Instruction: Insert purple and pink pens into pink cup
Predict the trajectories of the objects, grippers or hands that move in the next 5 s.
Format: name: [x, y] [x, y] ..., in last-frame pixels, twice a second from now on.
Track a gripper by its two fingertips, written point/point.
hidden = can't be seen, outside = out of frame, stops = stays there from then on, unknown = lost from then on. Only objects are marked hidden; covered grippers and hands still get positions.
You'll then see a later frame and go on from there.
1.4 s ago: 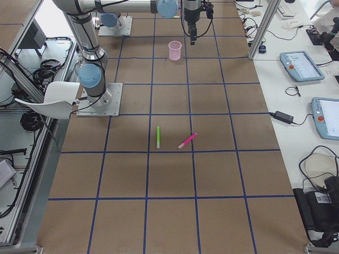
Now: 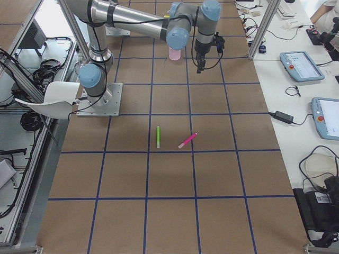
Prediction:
pink pen: [188, 140] [188, 140] [188, 140] [188, 140] [188, 137] [189, 135] [189, 115] [188, 82] [188, 48] [183, 34] [180, 33]
robot's left gripper: outside outside outside outside outside/[182, 4] [177, 5]/[181, 9] [177, 8]/[180, 11] [176, 10]/[177, 11] [177, 8]/[177, 9] outside/[179, 1] outside
robot's right gripper: [197, 64]/[199, 76] [198, 101]/[203, 114] [193, 123]/[202, 135] [191, 129]/[199, 138] [191, 132]/[196, 138] [193, 133]/[195, 135] [204, 111]/[205, 113] [204, 69]/[206, 71] [195, 38]/[197, 40] [188, 23]/[190, 25] [184, 23]/[185, 25]

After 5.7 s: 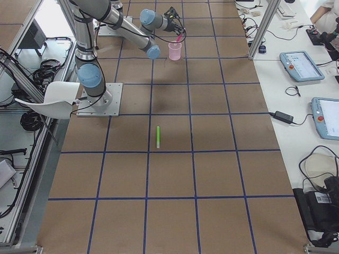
pink pen: [177, 41] [176, 46] [175, 49] [174, 50] stops
purple pen: hidden [187, 3] hidden hidden hidden hidden hidden [180, 42] [178, 44] [177, 47] [177, 48]
robot's left gripper: outside outside/[193, 0] [193, 4]/[195, 5] [195, 11]/[196, 12] [195, 18]/[196, 19] [192, 28]/[193, 29] [187, 32]/[189, 33] [184, 35]/[185, 36] [182, 39]/[184, 40] [180, 39]/[184, 42] [180, 31]/[187, 38]
robot's right gripper: [183, 30]/[184, 32] [181, 31]/[183, 35] [183, 28]/[189, 37] [197, 35]/[201, 45] [200, 37]/[203, 49] [187, 33]/[188, 44] [188, 35]/[188, 46] [186, 37]/[186, 48] stops

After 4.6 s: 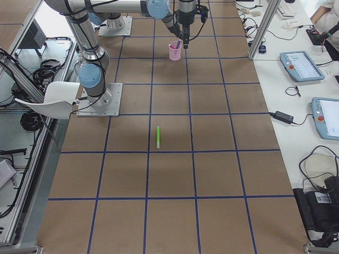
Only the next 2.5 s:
robot's left gripper: [180, 38]/[185, 42] [181, 28]/[187, 36] [186, 18]/[191, 26] [187, 8]/[191, 16] outside/[187, 1] outside

